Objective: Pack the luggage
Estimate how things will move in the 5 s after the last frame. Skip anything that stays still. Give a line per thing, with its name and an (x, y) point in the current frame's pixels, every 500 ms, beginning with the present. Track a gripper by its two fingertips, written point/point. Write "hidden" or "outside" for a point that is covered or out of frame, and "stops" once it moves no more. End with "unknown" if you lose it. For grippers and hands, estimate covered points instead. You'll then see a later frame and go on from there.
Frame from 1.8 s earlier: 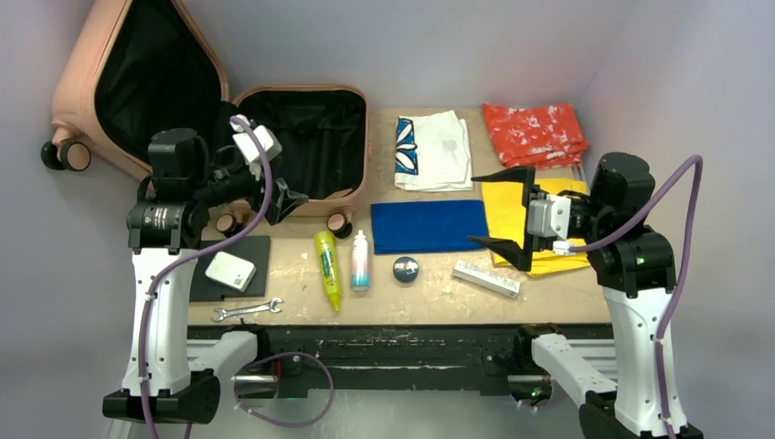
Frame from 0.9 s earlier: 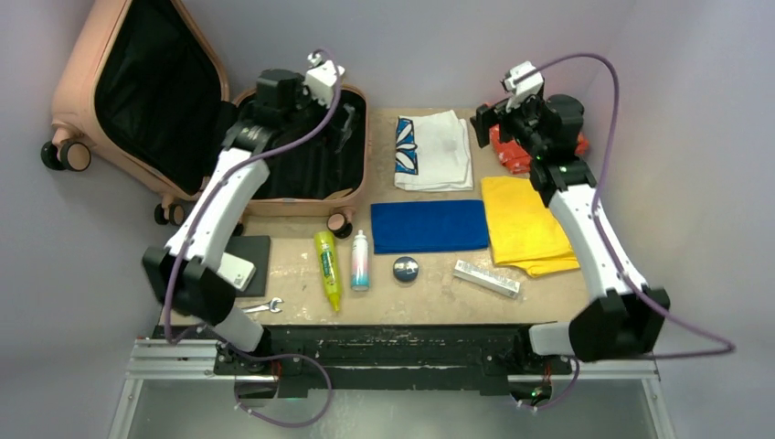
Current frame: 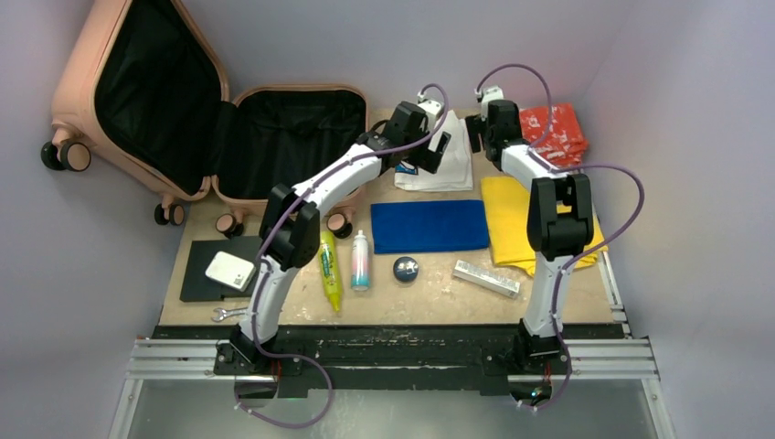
red patterned cloth: (534, 136) (534, 136) (535, 136) (535, 132) (508, 129) (485, 140) (479, 145) (477, 145) (476, 147) (469, 150) (464, 152)
white cloth with blue print: (432, 152) (432, 152) (432, 152) (432, 152) (432, 152) (432, 152) (430, 153) (430, 153) (429, 153) (421, 155) (417, 155)
robot's left gripper: (409, 148)/(439, 162) (419, 156)/(448, 166) (421, 162)/(450, 170) (429, 166)/(456, 169) (423, 158)/(449, 154) (422, 154)/(448, 144) (419, 163)/(440, 146) (427, 163)/(445, 144) (429, 166)/(445, 146) (433, 164)/(448, 144) (442, 157)/(443, 154)
robot's right gripper: (480, 140)/(509, 133) (491, 157)/(518, 149) (504, 159)/(517, 155) (512, 151)/(512, 150) (503, 131)/(503, 131) (475, 154)/(475, 154) (462, 163)/(462, 163) (461, 168)/(461, 168) (459, 171)/(459, 171) (449, 177)/(449, 176) (439, 181)/(442, 178)

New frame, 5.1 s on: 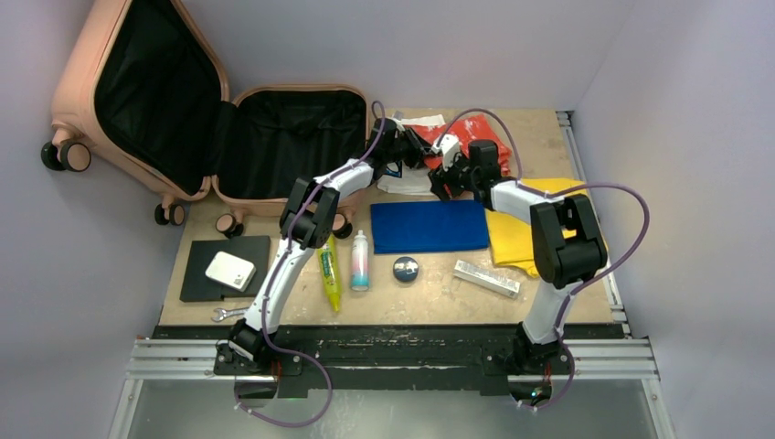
red patterned cloth: (464, 152) (461, 153) (417, 140) (373, 128) (350, 141) (328, 149) (321, 159) (315, 156) (311, 153) stops
robot's left gripper: (442, 157)/(444, 154) (443, 158)/(445, 156) (453, 137)/(456, 136) (369, 114)/(371, 112) (324, 141)/(326, 139) (297, 157)/(304, 153) (288, 164)/(296, 161) (277, 157)/(287, 155) (271, 150)/(284, 148) (270, 146)/(273, 145) (264, 142)/(265, 142)
robot's right gripper: (431, 189)/(446, 174) (473, 167)/(497, 145) (477, 176)/(504, 158) stops

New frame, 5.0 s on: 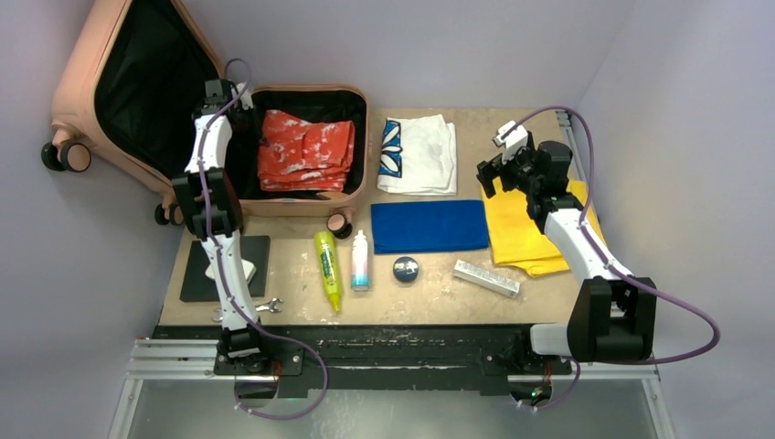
robot's left gripper: (265, 143)/(266, 143) (241, 139)/(268, 133) (272, 120)/(283, 118) (334, 161)/(335, 161) (320, 153)/(322, 152) (271, 137)/(271, 137) (264, 158)/(265, 158) (259, 174)/(259, 174) (260, 126)/(261, 125) (279, 115)/(280, 114) (271, 125)/(272, 125)

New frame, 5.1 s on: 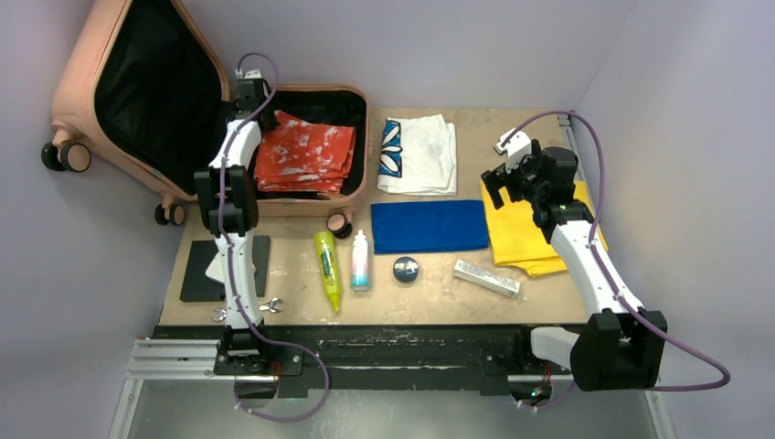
yellow folded cloth: (541, 224) (541, 224) (541, 224) (541, 224) (542, 224) (543, 224) (544, 224) (544, 224) (542, 218) (537, 209) (519, 198)
robot's left gripper: (269, 125)/(270, 124) (269, 131)/(272, 130) (275, 87)/(284, 85) (327, 92)/(338, 91) (351, 100)/(363, 100) (361, 108)/(373, 108) (372, 116)/(384, 117) (406, 138)/(417, 139) (427, 175)/(450, 173) (448, 185)/(469, 177) (452, 191)/(470, 181)
robot's right gripper: (488, 185)/(518, 165) (489, 188)/(520, 169) (495, 210)/(525, 195) (482, 224)/(510, 206) (483, 229)/(511, 210) (487, 244)/(513, 225) (493, 247)/(517, 230) (494, 236)/(508, 227) (503, 226)/(504, 226) (499, 205)/(499, 205) (480, 197)/(480, 197)

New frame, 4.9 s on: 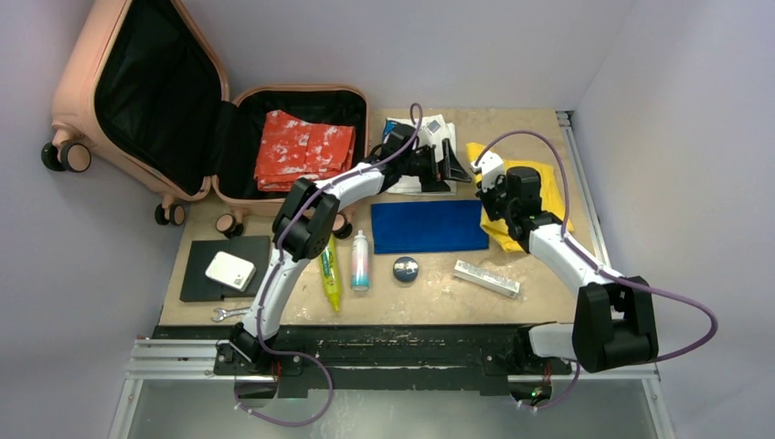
yellow folded cloth: (521, 199) (511, 195) (498, 196) (490, 198) (486, 197) (481, 191) (458, 174) (390, 146) (358, 140) (339, 141) (320, 141)
robot's left gripper: (452, 188)/(471, 179) (456, 189)/(472, 177) (458, 192)/(470, 176) (455, 194)/(469, 179) (456, 194)/(459, 192) (456, 189)/(458, 188) (442, 160)/(444, 159) (353, 132)/(355, 132) (329, 142)/(330, 141) (306, 150)/(307, 149) (281, 148)/(283, 148)
robot's right gripper: (484, 198)/(484, 198) (474, 192)/(474, 192) (468, 196)/(468, 196) (447, 206)/(464, 188) (465, 199)/(491, 173) (498, 198)/(530, 181) (500, 193)/(534, 177) (503, 192)/(537, 176) (502, 195)/(535, 180) stops

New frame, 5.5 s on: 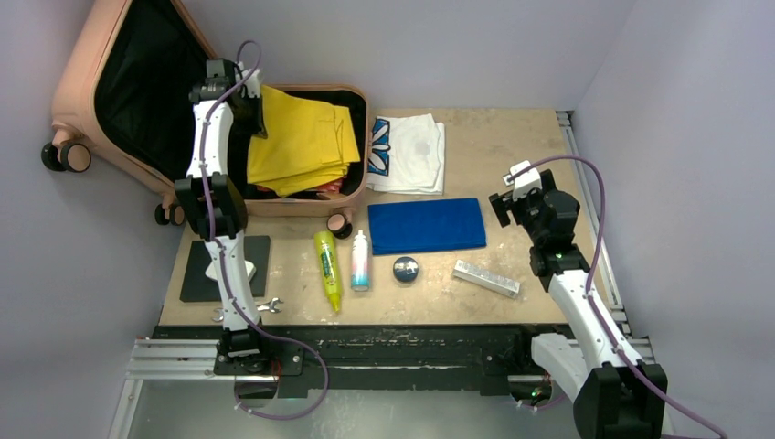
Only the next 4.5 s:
robot's left gripper: (263, 134)/(265, 134) (236, 124)/(268, 126) (294, 105)/(324, 123) (326, 142)/(350, 165) (335, 156)/(344, 165) (341, 161)/(342, 162) (338, 168)/(339, 169) (332, 159)/(353, 182) (342, 118)/(363, 137) (362, 119)/(381, 136)
robot's right gripper: (500, 198)/(533, 182) (500, 198)/(533, 182) (500, 198)/(533, 182) (500, 198)/(533, 183) (500, 198)/(533, 183) (501, 198)/(533, 183) (501, 198)/(533, 183) (493, 191)/(525, 174) (457, 152)/(484, 143) (429, 170)/(451, 168)

